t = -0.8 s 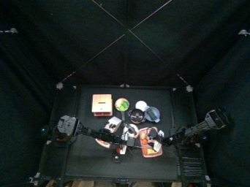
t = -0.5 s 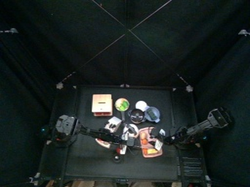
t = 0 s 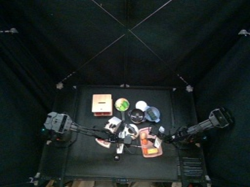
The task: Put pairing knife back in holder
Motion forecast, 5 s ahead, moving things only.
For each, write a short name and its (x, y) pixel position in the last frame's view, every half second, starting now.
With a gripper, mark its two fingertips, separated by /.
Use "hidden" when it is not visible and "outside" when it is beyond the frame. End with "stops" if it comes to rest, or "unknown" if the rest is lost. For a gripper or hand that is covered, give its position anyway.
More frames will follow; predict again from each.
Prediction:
paring knife: (136, 146) (129, 148) (123, 145) (117, 142) (112, 138) (109, 133) (109, 130) (109, 129) (109, 128) stops
robot's left gripper: (132, 147)/(132, 149) (124, 146)/(124, 148) (118, 129)/(118, 131) (106, 134)/(108, 137) (101, 139)/(102, 141) (103, 136)/(104, 138) (104, 135)/(105, 137) (104, 134)/(105, 136) (105, 132)/(106, 134) stops
robot's right gripper: (147, 141)/(149, 134) (144, 131)/(146, 124) (144, 124)/(147, 117) (144, 124)/(147, 117) (143, 124)/(146, 117) (139, 124)/(142, 117) (139, 124)/(142, 117) (139, 124)/(142, 117) (139, 124)/(142, 117) (138, 125)/(140, 118) (128, 123)/(131, 117)

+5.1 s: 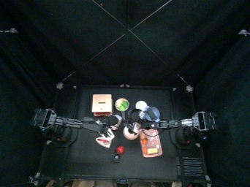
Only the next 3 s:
robot's left gripper: (105, 130)/(108, 134) (105, 130)/(108, 134) (105, 130)/(108, 134) (106, 130)/(109, 134) (110, 130)/(113, 134) (111, 127)/(114, 131) (111, 126)/(116, 132)
robot's right gripper: (127, 122)/(129, 116) (122, 117)/(123, 116) (120, 119)/(120, 118) (119, 120)/(119, 120) stops

